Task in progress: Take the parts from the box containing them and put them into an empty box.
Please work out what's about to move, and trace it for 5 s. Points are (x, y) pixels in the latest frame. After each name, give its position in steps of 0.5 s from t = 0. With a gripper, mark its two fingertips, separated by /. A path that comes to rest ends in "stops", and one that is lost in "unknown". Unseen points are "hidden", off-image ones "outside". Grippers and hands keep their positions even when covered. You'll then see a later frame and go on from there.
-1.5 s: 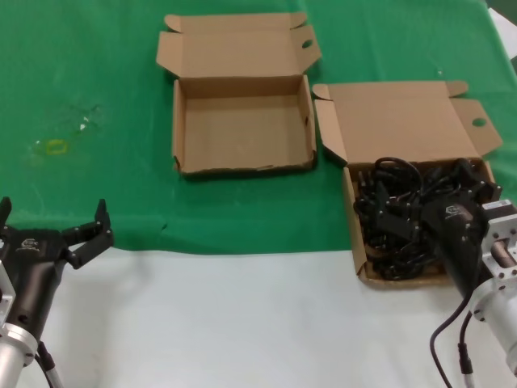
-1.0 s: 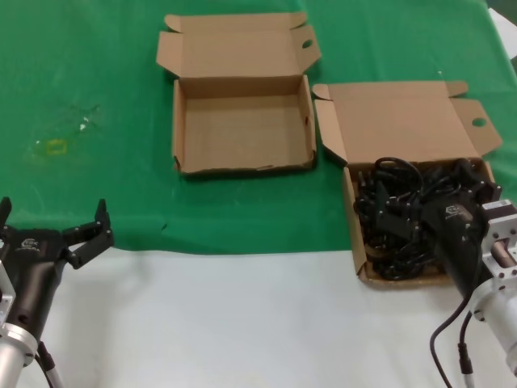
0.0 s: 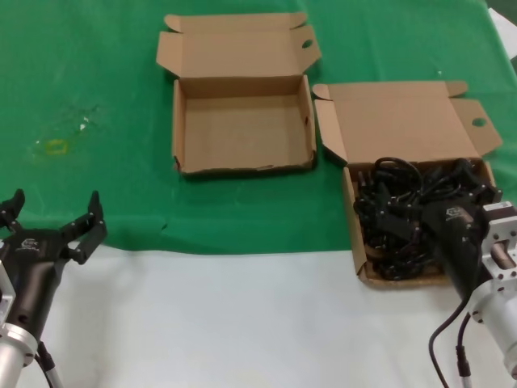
black coiled power cord: (399, 196) (399, 196) (399, 196) (399, 196) (399, 196) (399, 196) (399, 196) (399, 195) (399, 195) (401, 175) (390, 139)
robot's left gripper: (14, 201)/(90, 199) (33, 195)/(76, 194) (47, 192)/(64, 192) (53, 192)/(58, 192) stops
robot's right gripper: (384, 188)/(463, 173) (387, 186)/(463, 159) (376, 216)/(428, 155) (411, 236)/(425, 159) (415, 237)/(395, 160) (414, 242)/(376, 173) (421, 237)/(383, 174) (415, 231)/(383, 178) (405, 220)/(389, 193) (399, 198)/(392, 185) (386, 165)/(383, 157)

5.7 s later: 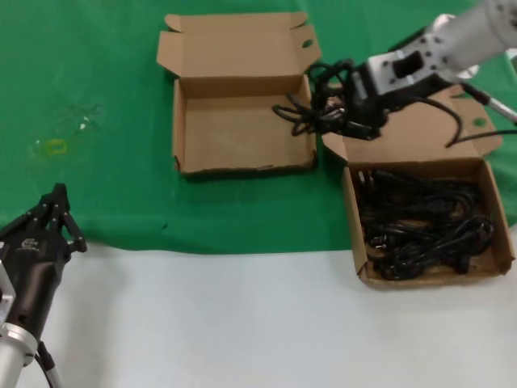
black coiled power cord: (323, 105) (292, 99) (265, 95) (240, 91) (235, 94) (251, 110) (242, 144) stops
robot's left gripper: (53, 192)/(58, 192) (53, 192)/(58, 192) (53, 192)/(58, 192) (53, 192)/(58, 192) (53, 192)/(58, 192) (53, 192)/(58, 192) (53, 192)/(58, 192) (53, 192)/(58, 192) (49, 192)/(62, 192) (33, 195)/(75, 194) (17, 200)/(88, 198)
robot's right gripper: (313, 129)/(310, 121) (258, 109)/(255, 101) (232, 103)/(229, 96) (229, 112)/(226, 105) (223, 114)/(221, 106) (233, 115)/(229, 102) (237, 120)/(227, 88) (241, 124)/(225, 63) (240, 135)/(223, 62) (199, 177)/(201, 101) (185, 193)/(215, 123)

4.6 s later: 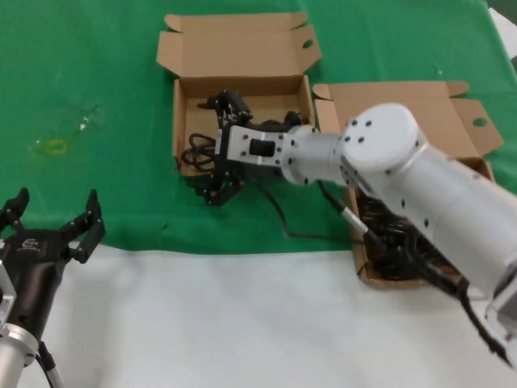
robot's left gripper: (32, 195)/(77, 194) (13, 202)/(91, 199) (4, 205)/(97, 203) stops
robot's right gripper: (191, 185)/(200, 109) (190, 193)/(226, 126) (236, 188)/(293, 139) (319, 186)/(389, 157) (383, 187)/(461, 170) stops

